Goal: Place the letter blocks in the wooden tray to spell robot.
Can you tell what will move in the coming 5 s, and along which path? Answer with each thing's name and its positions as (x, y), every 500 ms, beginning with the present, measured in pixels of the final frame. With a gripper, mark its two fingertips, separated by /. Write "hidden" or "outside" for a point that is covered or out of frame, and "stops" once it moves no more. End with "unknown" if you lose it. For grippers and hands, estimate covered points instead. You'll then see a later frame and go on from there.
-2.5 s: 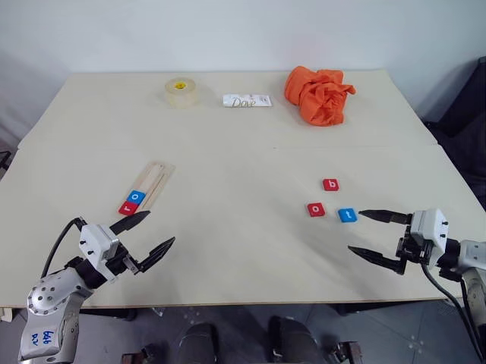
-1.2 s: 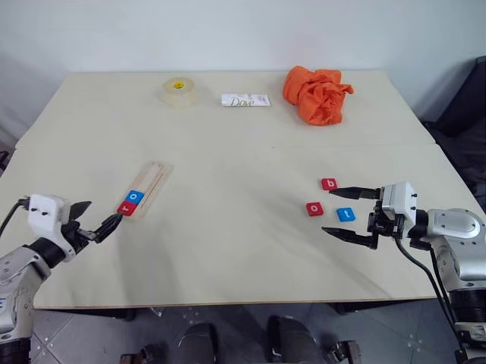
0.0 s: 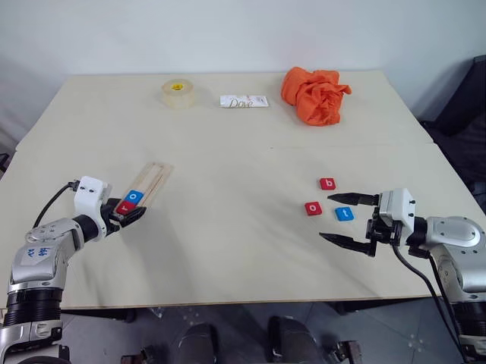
wooden tray: (145, 190) (198, 199) (239, 214) (256, 233) (256, 233) (258, 234) (255, 234) stops
red letter r block: (126, 209) (171, 211) (208, 218) (226, 231) (226, 231) (227, 231) (224, 231) stops
blue letter o block: (134, 197) (183, 203) (224, 215) (241, 231) (241, 231) (242, 231) (239, 231) stops
red letter b block: (327, 184) (328, 184) (329, 184) (330, 184) (330, 184) (331, 184) (328, 183) (325, 182) (324, 182) (325, 181) (323, 215)
left gripper: (121, 199)/(147, 208) (174, 199)/(188, 219) (217, 205)/(222, 233) (235, 218)/(236, 249) (225, 198)/(229, 231) (197, 202)/(203, 237) (199, 209)/(203, 245) (200, 215)/(203, 253) (197, 214)/(201, 252) (194, 212)/(198, 249) (195, 209)/(199, 247)
right gripper: (327, 197)/(319, 233) (331, 199)/(325, 235) (336, 203)/(330, 239) (344, 206)/(333, 242) (360, 198)/(341, 228) (376, 202)/(347, 221) (359, 190)/(331, 202) (341, 178)/(315, 184) (333, 177)/(310, 182) (332, 177)/(315, 182) (331, 212)/(314, 215)

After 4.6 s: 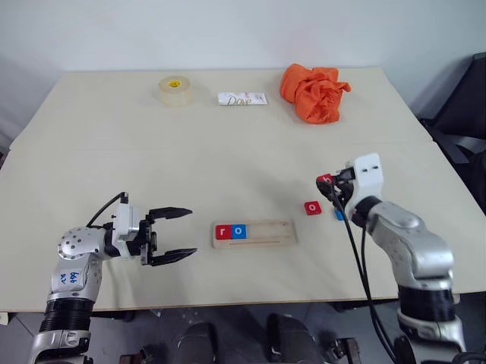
red letter b block: (325, 180) (322, 224) (320, 227) (320, 227) (319, 227) (314, 225) (289, 212) (256, 223) (251, 229) stops
left gripper: (193, 212)/(197, 249) (195, 209)/(199, 246) (195, 212)/(198, 249) (192, 214)/(197, 252) (189, 215)/(196, 253) (185, 217)/(194, 254) (182, 215)/(189, 253) (178, 216)/(185, 254) (178, 218)/(185, 256) (178, 218)/(186, 256) (181, 214)/(188, 251)
right gripper: (332, 177)/(317, 182) (331, 221)/(314, 223) (333, 218)/(305, 224) (330, 217)/(310, 226) (323, 219)/(312, 232) (312, 217)/(309, 233) (286, 203)/(284, 220) (254, 214)/(252, 231) (249, 221)/(246, 236) (247, 218)/(245, 243) (258, 211)/(255, 244)

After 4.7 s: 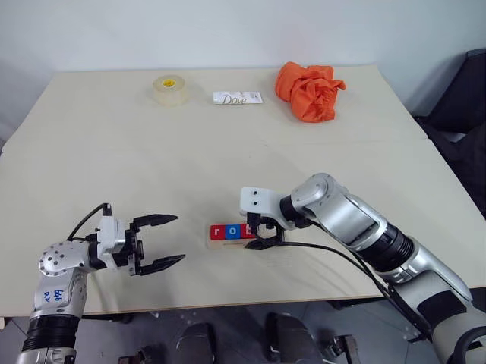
red letter o block: hidden hidden (309, 207) (310, 207) (308, 206) (309, 207) (306, 206) (318, 211) (317, 223) stops
left gripper: (178, 217)/(186, 255) (182, 212)/(190, 249) (181, 211)/(188, 247) (181, 212)/(187, 249) (183, 210)/(188, 247) (185, 212)/(191, 249) (186, 216)/(191, 253) (186, 213)/(191, 251) (187, 210)/(191, 248) (187, 215)/(190, 252) (176, 223)/(180, 261)
right gripper: (247, 215)/(245, 247) (266, 209)/(262, 243) (342, 207)/(325, 233) (355, 215)/(335, 236) (339, 195)/(317, 213) (322, 197)/(297, 210) (315, 202)/(299, 212) (327, 208)/(312, 216) (326, 218)/(311, 229) (328, 208)/(309, 232) (317, 208)/(315, 240)

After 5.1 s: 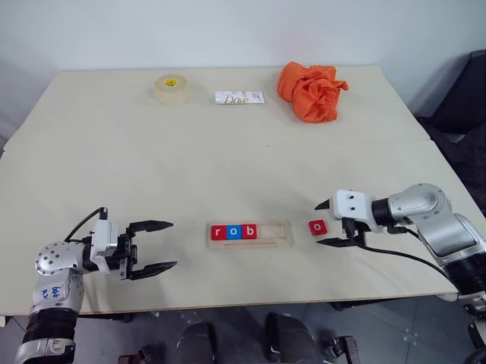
red letter o block: (317, 227) (312, 222) (292, 212) (270, 223) (264, 230) stops
left gripper: (174, 224)/(178, 262) (175, 227)/(179, 266) (182, 234)/(186, 275) (176, 243)/(181, 286) (176, 243)/(183, 285) (176, 239)/(184, 282) (178, 234)/(186, 276) (179, 236)/(187, 277) (181, 233)/(189, 274) (185, 227)/(192, 268) (188, 222)/(194, 261)
right gripper: (314, 209)/(317, 242) (309, 211)/(311, 232) (290, 203)/(291, 220) (268, 213)/(267, 231) (261, 221)/(261, 238) (260, 215)/(259, 244) (259, 221)/(260, 243) (264, 235)/(262, 240) (262, 233)/(261, 236) (306, 214)/(298, 239) (368, 227)/(347, 250)

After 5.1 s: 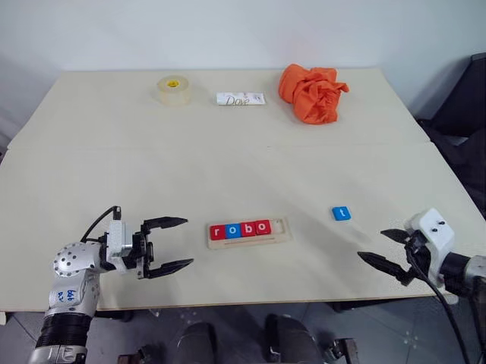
blue letter t block: (341, 213) (341, 213) (340, 213) (332, 223) (330, 228) (329, 228) (323, 221) (303, 215) (282, 223) (277, 225) (276, 226)
right gripper: (380, 231)/(358, 253) (363, 211)/(336, 222) (351, 209)/(332, 215) (341, 219)/(324, 224) (337, 217)/(312, 233) (334, 215)/(319, 239) (324, 209)/(317, 229) (303, 207)/(299, 223) (279, 214)/(278, 231) (275, 218)/(276, 233) (279, 224)/(279, 237)

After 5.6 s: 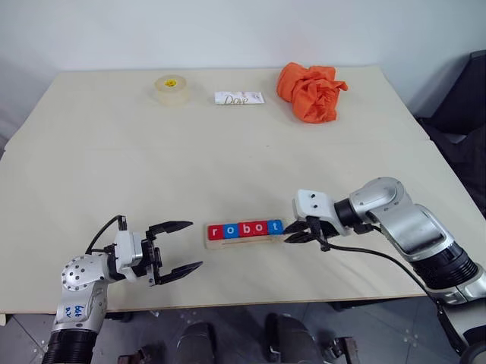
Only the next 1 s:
right gripper: (283, 232)/(284, 241) (280, 231)/(280, 236) (277, 227)/(276, 234)

